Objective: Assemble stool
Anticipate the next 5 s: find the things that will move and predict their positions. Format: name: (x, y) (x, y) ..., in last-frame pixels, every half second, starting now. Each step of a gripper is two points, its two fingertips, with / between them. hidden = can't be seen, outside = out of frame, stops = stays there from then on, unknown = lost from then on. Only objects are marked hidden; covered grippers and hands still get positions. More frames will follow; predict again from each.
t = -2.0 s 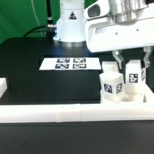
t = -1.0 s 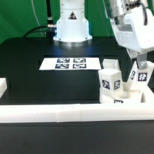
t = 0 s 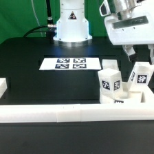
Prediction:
gripper: (135, 62)/(153, 63) (134, 61)/outside (133, 63)/outside (137, 63)/outside (136, 64)/outside (138, 65)/(153, 58) (135, 67)/(144, 60) (141, 69)/(139, 63) (143, 73)/(138, 68) (141, 72)/(139, 69) (138, 73)/(141, 69)

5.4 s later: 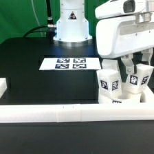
white stool leg: (139, 79) (137, 79) (136, 80) (132, 80) (132, 79) (130, 78) (129, 81) (128, 82) stops
white stool leg: (109, 84) (111, 85) (112, 86) (110, 85) (109, 82) (106, 80) (105, 80) stops
white stool leg: (111, 73) (111, 74) (110, 74) (111, 74) (113, 73) (116, 73) (118, 73) (120, 73) stops
gripper: (134, 73)/(143, 70) (131, 73)/(145, 70) (128, 73)/(143, 71) (125, 73)/(140, 71) (128, 70)/(140, 70) (127, 70)/(135, 70) (131, 69)/(134, 69) (130, 57)/(141, 55) (126, 57)/(147, 52) (135, 56)/outside (133, 57)/outside

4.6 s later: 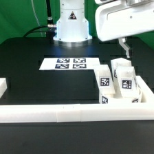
white stool leg: (122, 73) (122, 73) (122, 73) (122, 73) (122, 73) (122, 73) (122, 73) (122, 73) (122, 73) (123, 73) (125, 74)
gripper: (134, 56)/outside (131, 58)/outside (133, 65)/outside (128, 70)/(142, 61) (124, 74)/(131, 64) (126, 74)/(133, 63) (126, 75)/(133, 64) (120, 79)/(127, 67) (121, 76)/(125, 70) (120, 75)/(129, 70) (121, 74)/(133, 71)

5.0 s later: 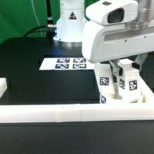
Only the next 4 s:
white stool leg: (129, 84) (130, 84) (131, 84) (132, 84) (136, 83) (139, 82) (141, 81) (140, 80) (138, 81)
white stool leg: (104, 80) (104, 80) (104, 79) (104, 79) (106, 81) (108, 83) (111, 83) (110, 82) (107, 82)
white stool leg: (125, 74) (125, 74) (125, 73) (124, 73) (121, 73) (117, 73) (113, 70) (113, 69) (113, 72)
round white stool seat: (122, 96) (121, 95) (121, 95) (121, 95) (121, 95) (121, 95) (120, 93) (120, 92) (119, 94)
gripper: (121, 74)/(133, 71) (122, 73)/(136, 72) (124, 73)/(140, 73) (129, 72)/(143, 75) (136, 71)/(146, 75) (141, 70)/(147, 75) (147, 69)/(147, 75) (147, 69)/(146, 75) (152, 55)/(152, 66)

